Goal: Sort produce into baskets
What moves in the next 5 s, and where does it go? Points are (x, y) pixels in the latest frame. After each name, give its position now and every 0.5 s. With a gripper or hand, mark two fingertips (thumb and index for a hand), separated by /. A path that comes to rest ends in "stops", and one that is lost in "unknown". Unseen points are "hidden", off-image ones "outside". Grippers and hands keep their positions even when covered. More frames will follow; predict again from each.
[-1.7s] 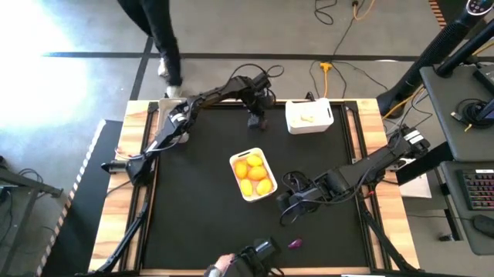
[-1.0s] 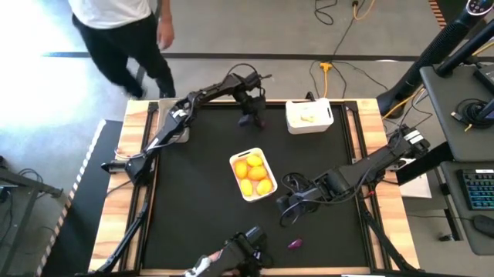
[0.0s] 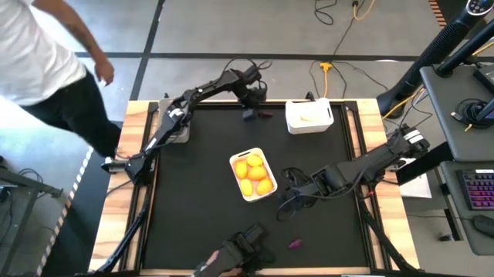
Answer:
left gripper: (257, 118)/(262, 114) (258, 119)/(263, 115) (260, 121)/(265, 116) (261, 120)/(265, 115) (262, 119)/(266, 115) (264, 122)/(269, 118) (265, 122)/(270, 118) (266, 121)/(271, 117) (267, 120)/(271, 117) (265, 119)/(269, 115) (250, 103)/(255, 99)
right gripper: (289, 207)/(286, 199) (288, 205)/(285, 198) (287, 203)/(284, 196) (286, 200)/(283, 192) (286, 195)/(283, 188) (292, 156)/(290, 147) (308, 145)/(306, 135) (301, 147)/(299, 137) (293, 148)/(293, 138) (286, 144)/(287, 135) (272, 122)/(273, 114)
hand of operator on the left: (218, 251)/(227, 257) (220, 249)/(228, 256) (221, 247)/(228, 254) outside outside outside outside outside (242, 263)/(255, 272) (237, 264)/(252, 272) outside
hand of passer-by: (100, 81)/(106, 85) (89, 128)/(95, 128) (79, 176)/(84, 171) outside outside outside outside outside outside outside outside

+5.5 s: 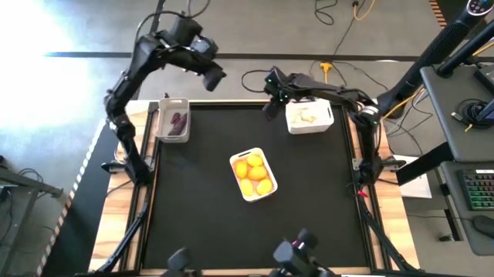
small purple eggplant: (269, 114) hidden hidden (246, 133) (246, 133) (246, 132) hidden hidden hidden hidden (175, 123)
left gripper: (221, 78)/(226, 75) (208, 82)/(214, 78) (211, 101)/(217, 97) (225, 120)/(227, 113) (238, 135)/(239, 126) (243, 138)/(247, 129) (244, 137)/(249, 129) (241, 130)/(246, 123) (212, 124)/(215, 117) (179, 126)/(184, 121) (175, 128)/(183, 123)
right gripper: (265, 116)/(272, 112) (260, 115)/(266, 110) (255, 117)/(261, 112) (260, 114)/(266, 108) (273, 128)/(277, 120) (271, 151)/(271, 142) (269, 158)/(268, 149) (277, 157)/(277, 147) (283, 156)/(281, 147) (286, 175)/(284, 166) (301, 222)/(297, 214)

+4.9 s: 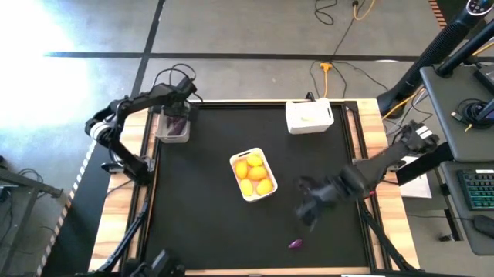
small purple eggplant: (295, 244) hidden hidden hidden (275, 246) (255, 239) (255, 238) (255, 237) hidden hidden (256, 245)
left gripper: (171, 127)/(181, 123) (187, 132)/(191, 125) (201, 152)/(201, 143) (208, 190)/(210, 183) (208, 220)/(213, 212) (204, 226)/(211, 218) (218, 233)/(225, 223) (233, 239)/(240, 228) (245, 243)/(253, 233) (253, 248)/(260, 241) (252, 247)/(259, 243)
right gripper: (302, 218)/(297, 210) (299, 237)/(294, 228) (297, 249)/(292, 239) (291, 250)/(287, 241) (278, 250)/(272, 242) (258, 243)/(252, 235) (261, 243)/(256, 234) (265, 243)/(260, 233) (272, 246)/(267, 237) (276, 249)/(272, 239) (276, 249)/(272, 240)

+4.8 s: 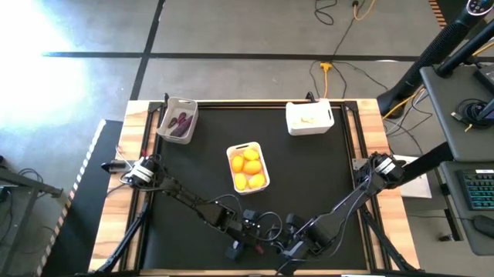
small purple eggplant: (259, 249) (252, 241) (237, 208) (207, 157) hidden hidden hidden hidden hidden hidden (181, 122)
left gripper: (255, 251)/(262, 246) (249, 244)/(255, 239) (235, 212)/(240, 205) (206, 160)/(208, 154) (186, 129)/(188, 123) (181, 125)/(184, 119) (183, 128)/(187, 121) (186, 131)/(189, 123) (190, 133)/(192, 124) (202, 149)/(202, 139) (211, 160)/(210, 150)
right gripper: (276, 249)/(272, 240) (276, 249)/(272, 240) (259, 231)/(255, 222) (243, 211)/(242, 201) (236, 171)/(236, 162) (241, 128)/(242, 121) (241, 125)/(243, 118) (240, 135)/(242, 128) (239, 146)/(240, 138) (236, 163)/(236, 155) (233, 177)/(232, 169)

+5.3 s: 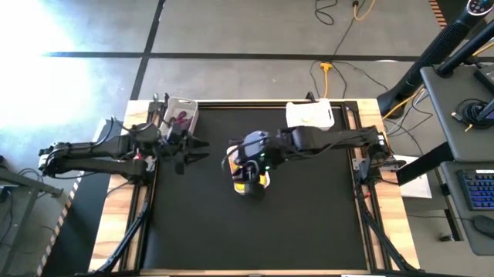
left gripper: (210, 155)/(209, 144) (189, 155)/(187, 143) (173, 163)/(175, 147) (177, 171)/(182, 157) (185, 181)/(192, 167) (186, 181)/(193, 168) (188, 183)/(194, 169) (183, 184)/(190, 171) (191, 175)/(194, 161) (193, 173)/(196, 159) (195, 171)/(197, 158)
right gripper: (231, 178)/(230, 169) (230, 172)/(229, 165) (229, 175)/(228, 168) (239, 179)/(238, 172) (267, 169)/(267, 162) (308, 157)/(307, 151) (330, 164)/(329, 158) (330, 163)/(328, 158) (325, 165)/(324, 159) (320, 168)/(320, 162) (316, 171)/(315, 165)

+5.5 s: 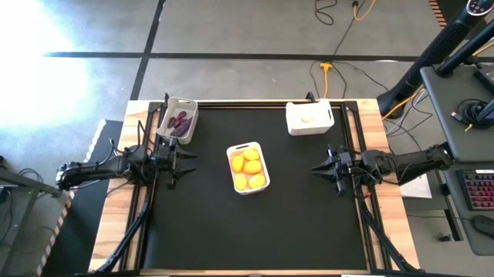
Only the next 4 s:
right gripper: (311, 174)/(311, 168) (311, 174)/(310, 168) (311, 174)/(311, 168) (330, 201)/(326, 196) (331, 200)/(328, 195) (330, 198)/(327, 194) (327, 189)/(324, 184) (323, 175)/(320, 170) (320, 172)/(318, 165)

